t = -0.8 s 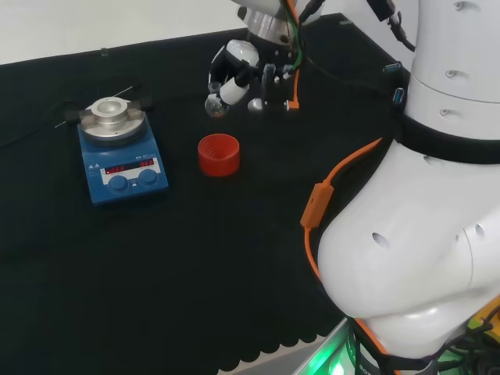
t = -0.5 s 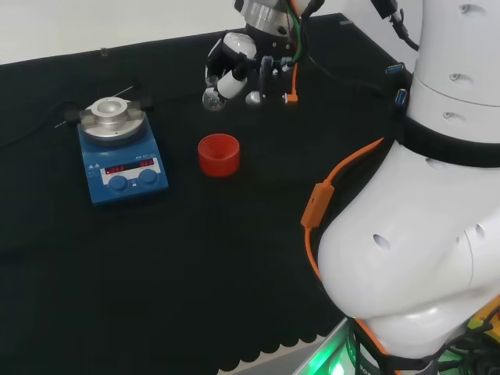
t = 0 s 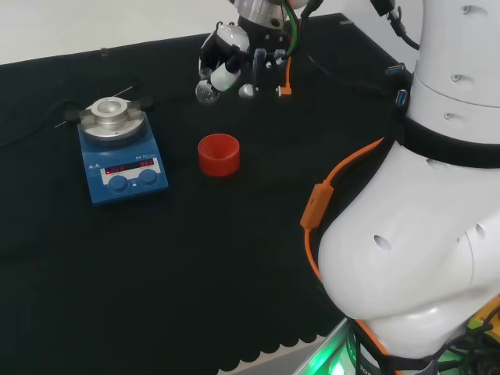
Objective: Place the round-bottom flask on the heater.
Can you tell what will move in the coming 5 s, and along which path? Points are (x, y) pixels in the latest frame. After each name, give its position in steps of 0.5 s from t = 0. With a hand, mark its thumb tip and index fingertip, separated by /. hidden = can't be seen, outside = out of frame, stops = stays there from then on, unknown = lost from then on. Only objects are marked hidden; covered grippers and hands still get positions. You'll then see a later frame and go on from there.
clear round-bottom flask: (206, 89) (192, 82) (173, 68) (153, 63) (134, 67) (117, 74) (108, 81) (105, 88) (105, 95) (107, 97) (108, 99)
five-fingered robot hand: (215, 83)/(205, 74) (200, 76)/(190, 67) (180, 61)/(170, 53) (160, 56)/(150, 48) (140, 60)/(130, 52) (123, 66)/(112, 58) (113, 73)/(102, 65) (110, 79)/(99, 72) (109, 84)/(99, 78) (111, 86)/(100, 81) (112, 87)/(102, 83)

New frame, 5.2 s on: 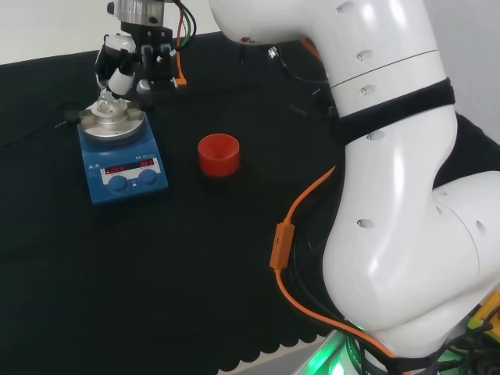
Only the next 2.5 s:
five-fingered robot hand: (112, 88)/(103, 84) (113, 89)/(103, 84) (112, 88)/(103, 84) (112, 89)/(102, 84) (113, 88)/(98, 78) (115, 85)/(95, 66)

